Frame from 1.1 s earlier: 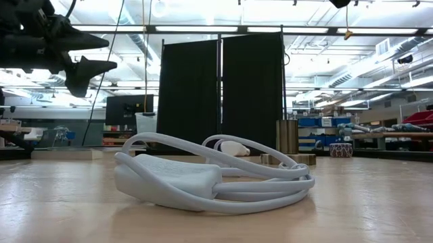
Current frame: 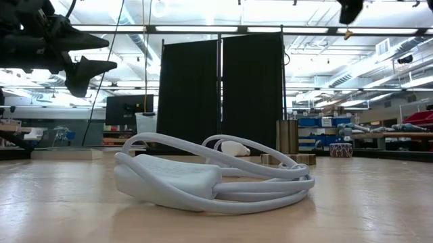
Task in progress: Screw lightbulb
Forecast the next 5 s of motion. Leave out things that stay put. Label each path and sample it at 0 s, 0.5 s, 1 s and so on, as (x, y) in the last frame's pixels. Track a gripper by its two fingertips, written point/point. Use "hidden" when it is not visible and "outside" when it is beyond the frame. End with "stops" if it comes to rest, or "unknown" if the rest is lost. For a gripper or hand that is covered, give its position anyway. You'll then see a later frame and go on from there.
robot's right gripper: outside outside outside/(343, 5) outside/(349, 2) outside/(354, 0) (365, 22)/(344, 41) (361, 27)/(342, 45) stops

